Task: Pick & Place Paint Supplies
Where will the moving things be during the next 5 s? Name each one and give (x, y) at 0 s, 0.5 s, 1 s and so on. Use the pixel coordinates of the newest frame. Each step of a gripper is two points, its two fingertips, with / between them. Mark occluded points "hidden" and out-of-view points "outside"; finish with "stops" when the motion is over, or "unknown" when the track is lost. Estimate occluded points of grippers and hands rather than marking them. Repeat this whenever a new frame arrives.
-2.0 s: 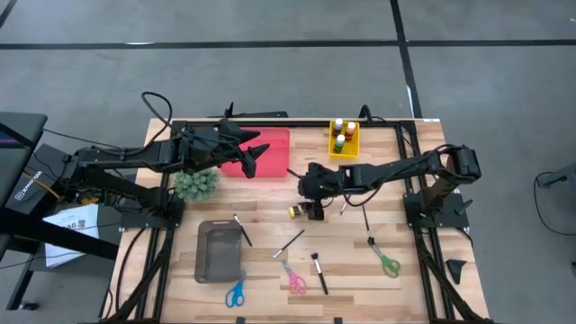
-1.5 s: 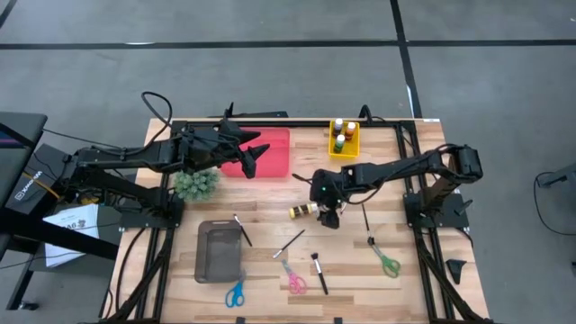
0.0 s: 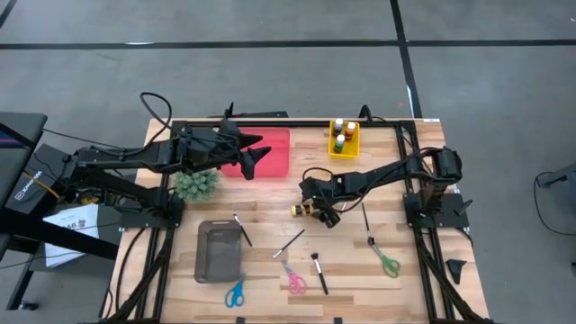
yellow paint bottle: (305, 210) (304, 212) (300, 204) (299, 187) (296, 173) (288, 165) (286, 173) (283, 180) (282, 186) stops
robot's left gripper: (263, 138)/(271, 148) (263, 138)/(271, 148) (263, 145)/(270, 157) (270, 173)/(270, 188) (288, 174)/(288, 187) (292, 172)/(292, 183) (291, 176)/(292, 182) (283, 191)/(284, 196) (281, 199)/(280, 205) stops
robot's right gripper: (303, 203)/(311, 216) (303, 205)/(309, 214) (296, 204)/(303, 206) (304, 214)/(304, 210) (295, 169)/(294, 165) (283, 169)/(283, 163) (283, 168)/(283, 162) (285, 176)/(285, 170) (288, 184)/(287, 176) stops

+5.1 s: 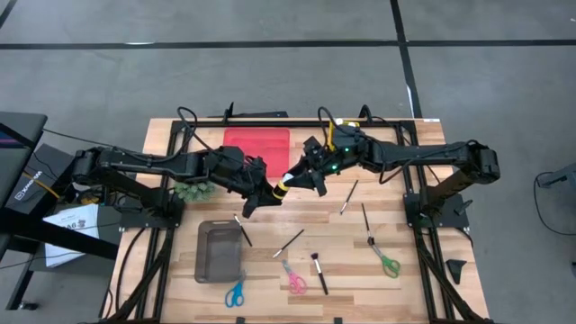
yellow paint bottle: (283, 186) (283, 185) (287, 176) (336, 154) (353, 143) (350, 147) stops
robot's left gripper: (281, 199)/(281, 204) (281, 198)/(280, 205) (263, 194)/(263, 206) (259, 166)/(262, 177) (262, 147)/(266, 158) (262, 147)/(266, 157) stops
robot's right gripper: (284, 183)/(283, 177) (283, 181)/(282, 177) (289, 168)/(289, 165) (343, 148)/(348, 146) (354, 136)/(360, 134) (351, 140)/(357, 137) (349, 138)/(354, 136) (346, 140)/(351, 137) (347, 138)/(351, 135) (346, 140)/(350, 137) (343, 142)/(352, 136)

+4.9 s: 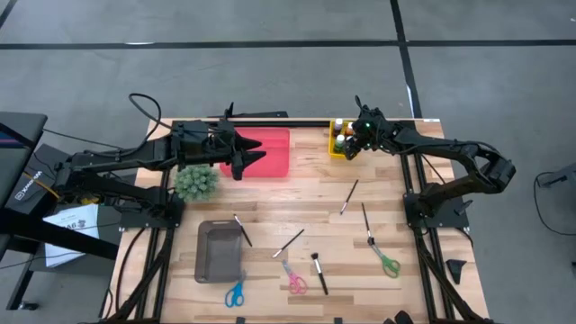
robot's right gripper: (344, 141)/(352, 136) (346, 138)/(356, 132) (359, 153)/(369, 151) (352, 184)/(362, 182) (358, 230)/(370, 228) (370, 265)/(385, 264) (369, 273)/(384, 271) (372, 270)/(388, 268) (371, 269)/(387, 266) (371, 271)/(386, 268) (369, 274)/(384, 271)

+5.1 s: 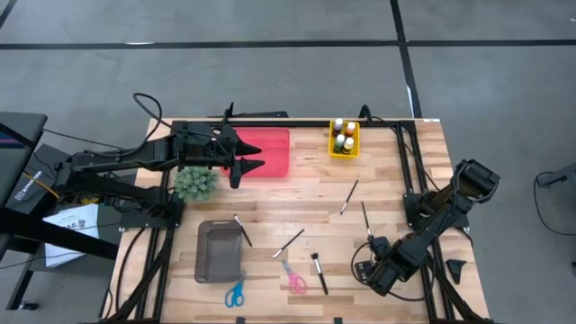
green scissors: hidden hidden hidden hidden hidden (321, 176) (300, 146) (295, 143) (292, 142) (290, 140) (288, 137)
black wide-tipped paintbrush: (367, 222) (367, 222) (358, 227) stops
robot's left gripper: (262, 152)/(265, 162) (262, 152)/(265, 162) (262, 152)/(265, 163) (262, 152)/(265, 163) (263, 163)/(265, 174) (258, 167)/(262, 176) (276, 164)/(282, 171) (285, 145)/(292, 151) (286, 137)/(293, 143) (288, 133)/(289, 133) (287, 130)/(287, 130)
robot's right gripper: (369, 273)/(384, 270) (376, 269)/(381, 268) (375, 273)/(375, 273) (364, 268)/(364, 268) (352, 235)/(352, 235) (321, 184)/(321, 184) (301, 157)/(301, 157) (296, 152)/(296, 152) (293, 152)/(293, 152) stops

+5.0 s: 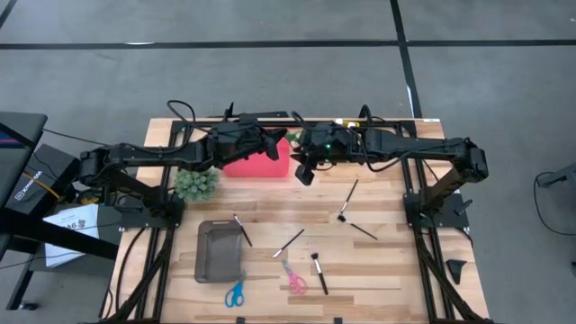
green scissors: (288, 137) (275, 157) (261, 187) (237, 224) (222, 248) (223, 255) (223, 257) (226, 258) (231, 261) stops
robot's left gripper: (287, 130)/(287, 130) (275, 146)/(275, 146) (264, 179)/(264, 179) (238, 216)/(238, 216) (223, 237)/(223, 237) (227, 246)/(227, 246) (225, 247)/(225, 248) (225, 247)/(226, 248) (223, 246)/(228, 248) (226, 247)/(230, 249) (215, 290)/(214, 291)
robot's right gripper: (291, 155)/(293, 151) (296, 155)/(301, 146) (304, 140)/(309, 133) (307, 130)/(312, 124) stops

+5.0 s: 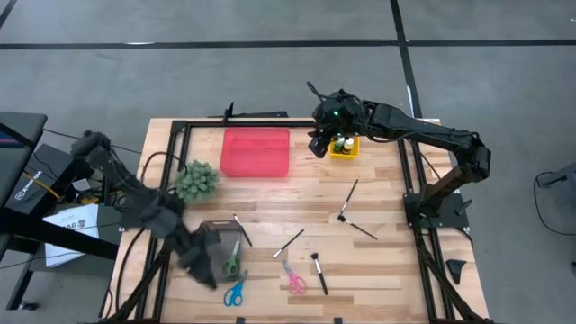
robot's left gripper: (215, 290)/(214, 291) outside outside (241, 309)/(243, 309) (238, 312)/(244, 313) (243, 306)/(249, 307) (239, 301)/(245, 303) (239, 300)/(245, 302) (238, 301)/(244, 303) (239, 301)/(241, 301) (245, 305)/(245, 305)
robot's right gripper: (308, 133)/(313, 127) (310, 136)/(314, 129) (316, 135)/(320, 128) (322, 128)/(326, 122) (323, 127)/(326, 121) (324, 129)/(327, 122) stops

